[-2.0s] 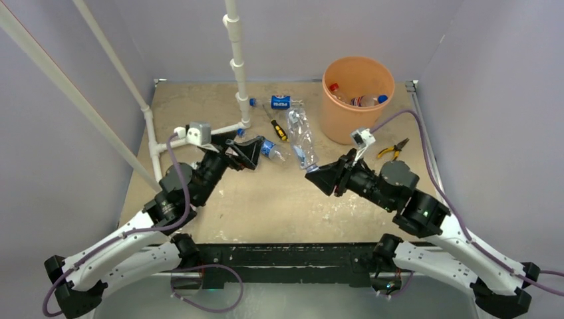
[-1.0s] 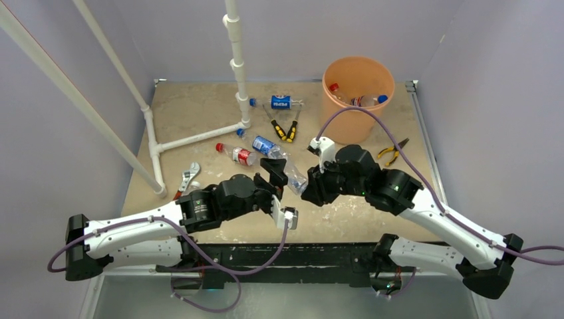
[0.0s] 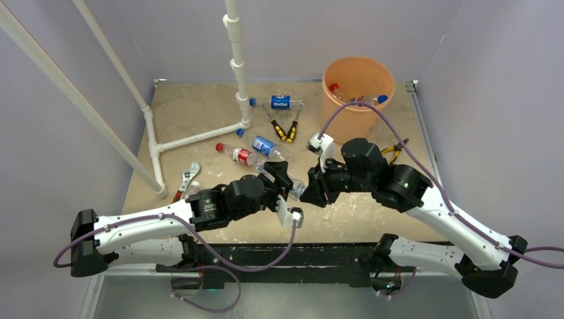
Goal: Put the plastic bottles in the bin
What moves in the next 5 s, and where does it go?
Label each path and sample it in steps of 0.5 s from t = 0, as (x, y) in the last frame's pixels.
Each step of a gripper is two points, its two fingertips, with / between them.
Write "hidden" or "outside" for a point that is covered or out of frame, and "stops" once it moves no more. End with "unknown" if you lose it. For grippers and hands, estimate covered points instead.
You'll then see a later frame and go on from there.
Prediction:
clear bottle with white cap: (282, 179) (289, 178) (302, 180) (308, 182) (306, 181) (319, 160) (341, 124) (368, 91) (385, 78) (372, 86) (366, 89)
robot's left gripper: (288, 164)/(284, 182) (289, 167)/(289, 187) (313, 176)/(319, 201) (319, 185)/(323, 208) (317, 183)/(321, 206) (314, 181)/(319, 203) (262, 170)/(276, 196) (273, 182)/(286, 204) (271, 187)/(283, 208) (275, 189)/(286, 209) (276, 190)/(288, 209)
robot's right gripper: (301, 197)/(306, 189) (307, 185)/(323, 162) (330, 170)/(343, 144) (306, 166)/(315, 148) (304, 168)/(312, 153) (300, 166)/(303, 159) (374, 121)/(381, 118) (378, 70)/(387, 74) (396, 54)/(404, 59) (381, 68)/(388, 71) (372, 76)/(380, 78)

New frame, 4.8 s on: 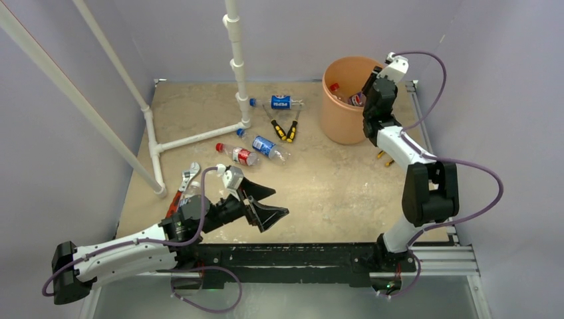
clear bottle with white cap: (368, 89) (364, 89) (360, 87) (349, 83) (350, 85) (352, 83) (349, 95) stops
robot's left gripper: (276, 190)/(288, 209) (277, 191)/(288, 209) (276, 191)/(288, 210) (275, 190)/(288, 207) (277, 191)/(291, 208) (280, 190)/(292, 208) (284, 194)/(295, 212) (283, 192)/(294, 211) (269, 183)/(285, 194) (240, 180)/(262, 175) (237, 163)/(260, 153)
robot's right gripper: (375, 75)/(383, 78) (369, 76)/(377, 78) (373, 57)/(380, 60) (355, 61)/(362, 63) (355, 63)/(362, 64) (357, 55)/(365, 56) (345, 84)/(352, 85) (340, 82)/(358, 84) (360, 44)/(386, 48) (330, 143)/(344, 132) (319, 179)/(330, 172)

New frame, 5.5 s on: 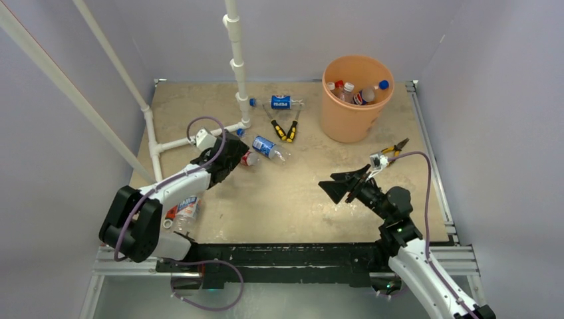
bottle with red cap and red label: (238, 154) (238, 155) (236, 156) (245, 162) (274, 180) (277, 187) (276, 186) (285, 186) (301, 188) stops
robot's left gripper: (228, 165)/(243, 146) (233, 167)/(247, 149) (238, 165)/(244, 157) (248, 166)/(255, 162) (274, 188)/(277, 193) (277, 194)/(279, 201) (276, 194)/(278, 200) (275, 181)/(284, 195) (298, 185)/(301, 201) (302, 193)/(302, 196) (302, 189)/(303, 194)
robot's right gripper: (320, 182)/(330, 174) (320, 182)/(331, 174) (322, 182)/(332, 174) (320, 179)/(330, 166) (312, 175)/(316, 160) (292, 164)/(294, 154) (277, 160)/(278, 155) (283, 163)/(285, 158) (300, 171)/(302, 163) (297, 173)/(300, 161) (294, 172)/(299, 159)

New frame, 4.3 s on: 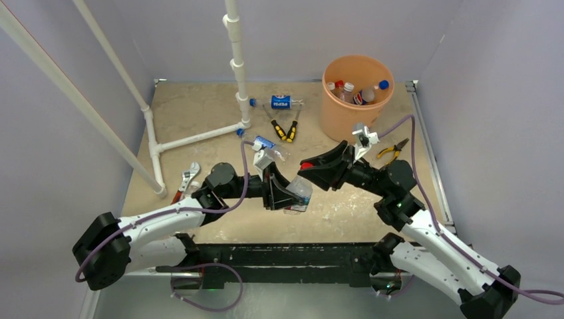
bottle with red cap and red label: (299, 189) (299, 187) (305, 173) (325, 137) (365, 89) (367, 81) (361, 84) (360, 87) (352, 82) (349, 87) (350, 87)
robot's left gripper: (303, 193)/(303, 199) (301, 188)/(302, 193) (302, 189)/(303, 194) (271, 160)/(286, 175) (249, 166)/(269, 172) (246, 171)/(265, 175) (248, 176)/(267, 179) stops
robot's right gripper: (298, 170)/(300, 163) (296, 173)/(300, 161) (294, 162)/(296, 158) (352, 97)/(359, 96) (387, 40)/(397, 44) (376, 49)/(384, 52) (365, 68)/(373, 71) (362, 70)/(369, 72) (355, 58)/(363, 60) (347, 70)/(354, 70) (349, 71)/(357, 72)

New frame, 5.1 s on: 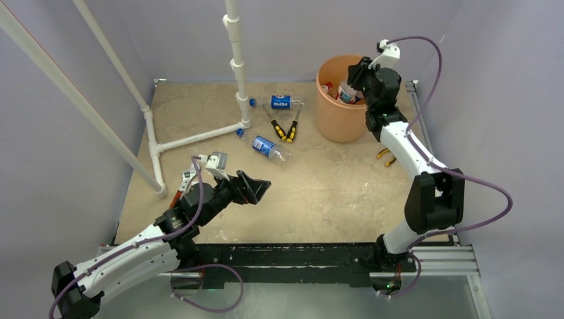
bottle with red cap and red label: (351, 87) (354, 85) (355, 89) (350, 87) (354, 101) stops
robot's left gripper: (251, 179)/(269, 182) (250, 180)/(269, 182) (250, 181)/(270, 183) (251, 180)/(270, 183) (251, 180)/(270, 182) (250, 180)/(269, 182) (242, 169)/(265, 163) (250, 166)/(267, 148) (262, 159)/(275, 138) (263, 156)/(273, 139) (265, 155)/(270, 147)
robot's right gripper: (352, 66)/(360, 67) (359, 59)/(367, 60) (356, 67)/(364, 68) (347, 65)/(354, 66) (338, 83)/(358, 85) (343, 51)/(366, 55) (351, 53)/(374, 55) (323, 136)/(341, 129) (328, 148)/(345, 139) stops

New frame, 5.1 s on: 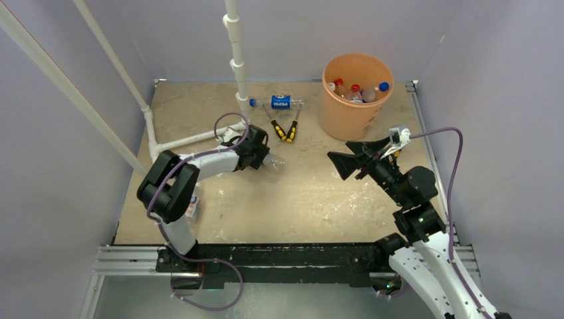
Pepsi bottle with blue cap: (260, 154) (256, 160) (265, 179) (283, 191) (286, 192) (289, 193) (292, 192) (296, 193) stops
robot's left gripper: (261, 159)/(266, 151) (258, 166)/(265, 164) (268, 183)/(271, 189) (284, 196)/(286, 204) (288, 197)/(289, 205) (291, 198)/(293, 205) (290, 193)/(294, 206) (291, 181)/(298, 198) (300, 187)/(303, 199) stops
robot's right gripper: (330, 151)/(346, 141) (326, 154)/(340, 139) (311, 169)/(316, 153) (302, 162)/(305, 146) (296, 160)/(298, 148) (293, 159)/(294, 151) (294, 156)/(295, 151) (301, 158)/(302, 152) (307, 161)/(308, 155) (305, 163)/(308, 152) (301, 161)/(302, 155)

